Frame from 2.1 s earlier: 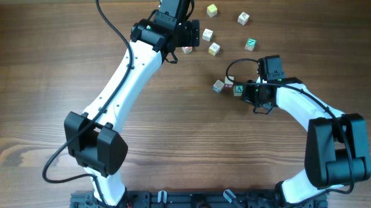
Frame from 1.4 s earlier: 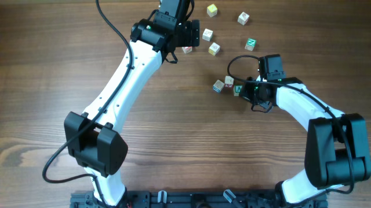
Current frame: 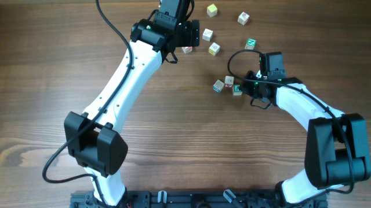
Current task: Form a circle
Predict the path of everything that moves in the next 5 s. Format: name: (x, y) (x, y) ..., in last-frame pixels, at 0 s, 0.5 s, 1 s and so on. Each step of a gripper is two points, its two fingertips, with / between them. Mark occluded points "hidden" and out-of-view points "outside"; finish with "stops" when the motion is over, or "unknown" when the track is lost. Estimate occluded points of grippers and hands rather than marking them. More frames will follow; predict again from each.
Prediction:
robot's right gripper: (245, 86)/(245, 86) (244, 85)/(244, 85) (244, 85)/(245, 85) (245, 91)/(246, 91) (244, 94)/(244, 94) (247, 94)/(247, 94) (247, 89)/(247, 89) (245, 89)/(245, 89) (244, 90)/(244, 90) (246, 90)/(246, 90) (246, 80)/(248, 81)

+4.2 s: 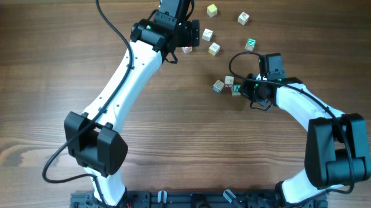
green N block: (250, 44) (250, 44) (250, 44) (250, 44) (250, 44) (250, 44) (254, 44) (259, 52) (240, 80) (218, 104) (226, 107)
robot's left gripper: (162, 32)/(193, 32) (162, 32)/(193, 32) (162, 32)/(193, 32) (162, 32)/(193, 32) (162, 32)/(193, 32) (162, 32)/(193, 32) (162, 32)/(193, 32) (162, 32)/(193, 31) (115, 33)/(146, 24) (99, 44)/(128, 30) (99, 44)/(128, 30)
robot's right gripper: (244, 90)/(244, 90) (247, 89)/(247, 89) (246, 77)/(249, 79) (244, 50)/(256, 53) (249, 28)/(264, 33) (248, 38)/(260, 42) (250, 39)/(256, 41) (266, 34)/(273, 37) (236, 66)/(244, 68) (213, 107)/(220, 107) (226, 98)/(233, 100)

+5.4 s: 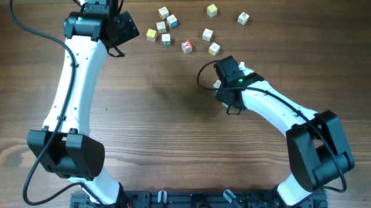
robot's right gripper: (227, 95)/(235, 98) (223, 95)/(235, 100) (223, 100)/(234, 107) (223, 101)/(232, 107) (221, 101)/(233, 109) (222, 103)/(229, 108) (231, 100)/(237, 105) (226, 101)/(233, 104) stops

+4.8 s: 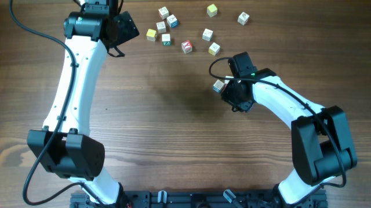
robot's right gripper: (227, 99)/(235, 104) (226, 98)/(235, 104) (226, 98)/(235, 104) (227, 98)/(234, 104) (227, 98)/(234, 104) (227, 98)/(234, 104) (227, 96)/(234, 104) (220, 92)/(234, 108) (221, 94)/(241, 113) (237, 106)/(240, 108) (243, 110)/(246, 114)

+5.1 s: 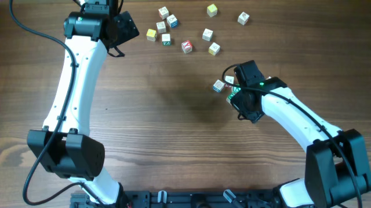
robot's right gripper: (243, 109)/(243, 109) (242, 110)/(242, 111) (239, 109)/(239, 109) (235, 108)/(235, 108) (234, 107)/(234, 107) (233, 105)/(233, 106) (236, 115)/(236, 115) (257, 97)/(258, 98) (255, 78)/(263, 87) (248, 60)/(268, 76) (261, 70)/(280, 89)

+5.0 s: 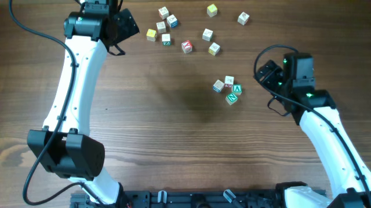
robot's left gripper: (100, 40)/(128, 26) (112, 30)/(140, 18) (117, 19)/(145, 10) (150, 26)/(173, 24) (151, 16)/(173, 15) (151, 24)/(170, 23) (155, 25)/(167, 24) (154, 20)/(170, 19) (159, 24)/(169, 24) (160, 24)/(166, 24) (153, 10)/(159, 10)
robot's right gripper: (261, 70)/(280, 89) (268, 75)/(288, 95) (268, 76)/(289, 96) (268, 77)/(288, 97) (268, 82)/(288, 102) stops

